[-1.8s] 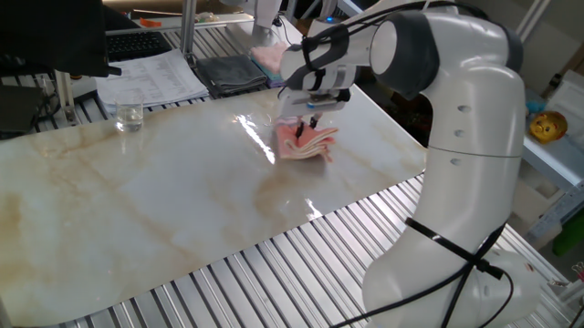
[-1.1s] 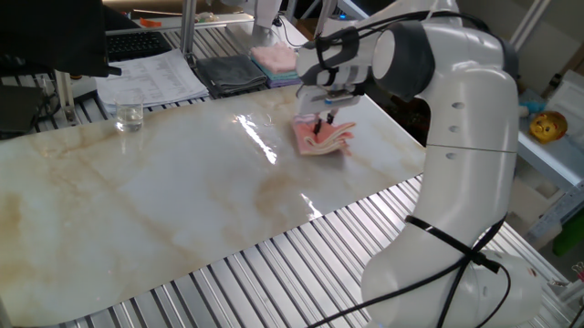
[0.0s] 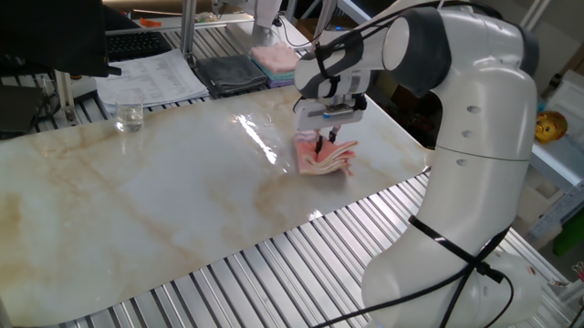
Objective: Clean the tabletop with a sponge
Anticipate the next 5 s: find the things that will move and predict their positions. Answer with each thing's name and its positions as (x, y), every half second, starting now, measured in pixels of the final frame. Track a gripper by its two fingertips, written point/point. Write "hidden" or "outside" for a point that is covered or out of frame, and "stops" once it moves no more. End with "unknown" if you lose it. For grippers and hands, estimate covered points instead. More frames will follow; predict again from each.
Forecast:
folded pink cloth: (324, 156) (315, 161) (304, 167) (292, 172) (294, 167) (301, 162) (303, 153) (297, 143) (289, 134) (286, 130) (284, 127)
gripper: (329, 151)/(321, 153) (319, 155)/(311, 156) (308, 162)/(299, 163) (298, 168)/(289, 168) (300, 162)/(291, 162) (308, 158)/(300, 158) (307, 147)/(298, 147) (300, 137)/(292, 137) (295, 129)/(287, 130) stops

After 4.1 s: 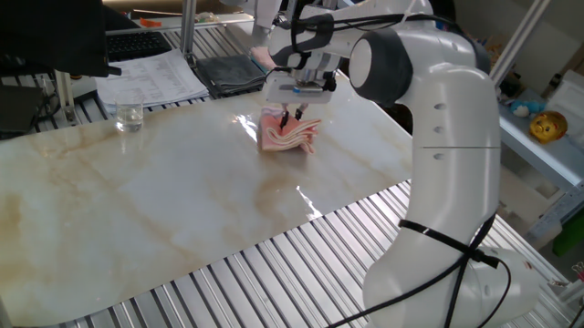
folded pink cloth: (287, 132) (286, 129) (284, 126) (282, 123) (280, 126) (278, 129) (276, 132) (282, 143) (288, 146) (295, 141) (293, 130)
gripper: (294, 129)/(286, 129) (292, 128)/(284, 129) (292, 129)/(284, 129) (288, 121)/(280, 121) (281, 117)/(272, 118) (280, 123)/(271, 123) (281, 131)/(272, 131) (289, 143)/(280, 143) (295, 144)/(286, 144) (301, 138)/(292, 138) (297, 123)/(289, 123)

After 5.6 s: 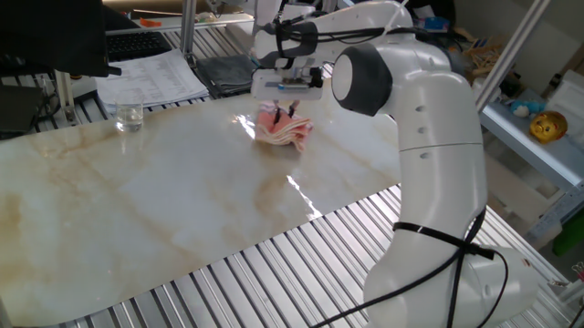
folded pink cloth: (283, 128) (269, 132) (271, 139) (274, 146) (286, 146) (297, 146) (304, 142) (302, 145) (298, 151) (296, 157) (297, 149)
gripper: (289, 125)/(281, 125) (274, 128)/(265, 128) (274, 137)/(265, 137) (278, 143)/(269, 143) (291, 145)/(281, 145) (303, 141)/(294, 142) (309, 137)/(301, 138) (307, 140)/(298, 141) (303, 150)/(294, 150) (301, 157)/(291, 156) (304, 145)/(295, 145)

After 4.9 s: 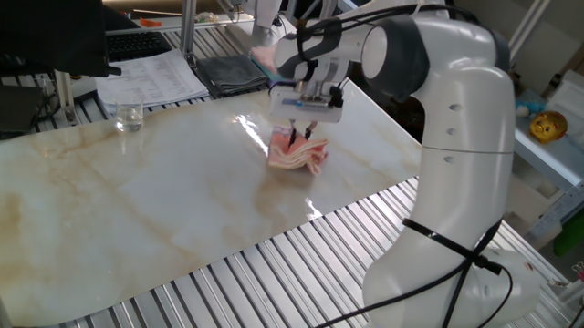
folded pink cloth: (297, 150) (298, 142) (297, 144) (299, 147) (303, 158) (300, 171) (294, 178) (290, 177) (290, 173) (297, 170) (309, 166)
gripper: (302, 150)/(293, 149) (304, 139)/(295, 138) (303, 141)/(294, 140) (303, 143)/(294, 143) (310, 157)/(301, 156) (309, 169)/(300, 168) (299, 176)/(289, 175) (296, 173)/(286, 172) (295, 172)/(286, 171) (302, 167)/(293, 166) (316, 164)/(307, 163)

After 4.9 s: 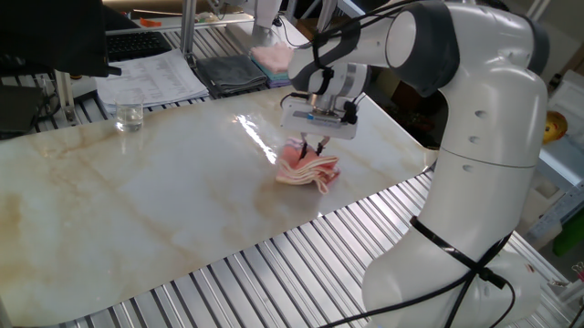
folded pink cloth: (307, 167) (316, 164) (325, 161) (328, 160) (331, 159) (338, 157) (346, 154) (354, 151) (351, 152) (344, 155) (332, 162)
gripper: (311, 164)/(301, 163) (322, 163)/(313, 162) (328, 160)/(319, 159) (332, 159)/(323, 158) (332, 159)/(323, 158) (343, 155)/(334, 154) (352, 152)/(344, 151) (357, 151)/(349, 149) (361, 150)/(352, 148) (350, 154)/(341, 152) (339, 159)/(330, 157)

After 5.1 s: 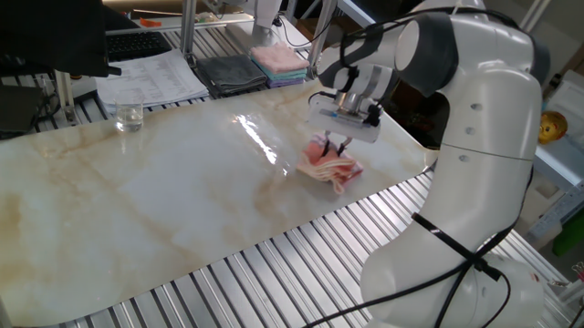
folded pink cloth: (329, 164) (318, 169) (314, 169) (307, 169) (299, 171) (282, 176) (279, 179) (278, 179) (278, 179) (275, 182) (274, 183)
gripper: (332, 164)/(323, 162) (321, 169)/(312, 166) (319, 168)/(310, 165) (317, 168)/(308, 166) (297, 170)/(288, 167) (285, 175)/(275, 172) (282, 180)/(273, 177) (284, 178)/(274, 176) (283, 178)/(273, 175) (280, 180)/(271, 177) (279, 181)/(269, 179)

